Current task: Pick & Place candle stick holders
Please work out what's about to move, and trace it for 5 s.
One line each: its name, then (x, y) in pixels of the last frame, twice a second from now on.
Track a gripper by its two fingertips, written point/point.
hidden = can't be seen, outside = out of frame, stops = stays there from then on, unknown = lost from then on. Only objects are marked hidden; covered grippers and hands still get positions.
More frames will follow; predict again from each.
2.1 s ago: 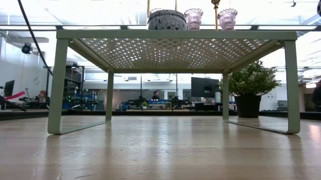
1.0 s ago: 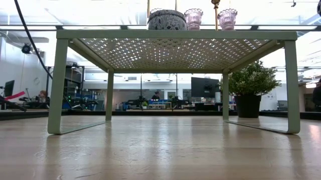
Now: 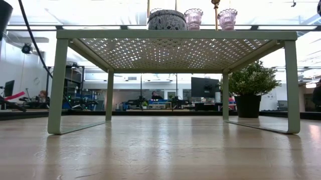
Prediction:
white tin with green leaf pattern: hidden hidden (1, 111) (40, 86) (145, 53) (213, 100) (233, 124) (238, 135) stops
robot's left gripper: outside outside outside (54, 108)/(67, 68) (142, 85)/(191, 23) (191, 118)/(267, 90) (193, 119)/(289, 88) (183, 27)/outside outside outside outside

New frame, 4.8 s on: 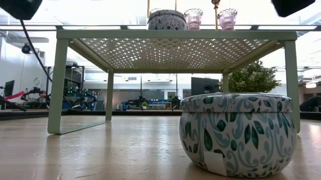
white tin with green leaf pattern: (238, 135) (238, 135) (238, 135) (240, 135) (249, 134) (253, 132) (257, 130) (260, 127) (260, 104) (253, 52) (247, 1)
robot's right gripper: outside outside/(272, 19) outside/(231, 48) (278, 120)/(181, 99) (283, 151)/(185, 125) (289, 163)/(192, 136) (294, 176)/(197, 146) (291, 174)/(195, 145) (289, 112)/(202, 101) (319, 21)/(229, 42) outside/(224, 4)

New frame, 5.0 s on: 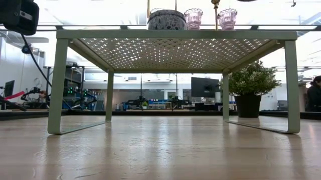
white tin with green leaf pattern: (247, 1) (237, 3) (226, 7) (217, 14) (213, 18) (210, 19) (208, 21) (206, 20) (203, 19) stops
robot's right gripper: outside/(224, 4) outside/(225, 16) (209, 11)/(224, 30) (203, 25)/(227, 38) (190, 33)/(220, 46) (187, 34)/(217, 46) (184, 33)/(219, 48) (178, 11)/(211, 32) (197, 5)/(227, 27) outside/(238, 13) outside

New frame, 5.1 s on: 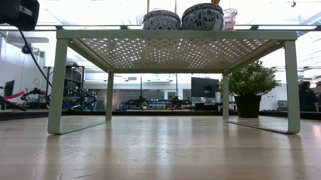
robot's left gripper: outside outside outside (1, 12)/outside outside outside outside outside outside outside outside

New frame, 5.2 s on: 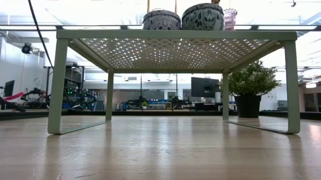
pink floral tin: hidden (125, 1) (120, 48) (125, 66) (98, 24) (54, 19) (50, 74) (49, 120) (57, 130) (60, 134) (60, 134)
robot's left gripper: outside outside (145, 64)/(98, 53) (144, 86)/(91, 88) (135, 44)/(66, 17) (117, 24)/outside (103, 107)/outside (111, 115)/outside (128, 106)/outside (130, 30)/(16, 6) outside

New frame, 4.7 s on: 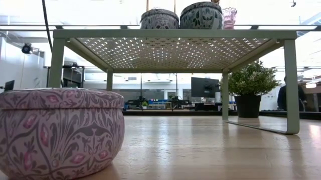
robot's left gripper: outside outside outside outside outside outside (1, 5)/outside (26, 17)/(24, 16) (16, 12)/(14, 11) stops
robot's right gripper: outside outside outside outside outside outside outside outside outside outside/(74, 22) (76, 46)/(79, 64)

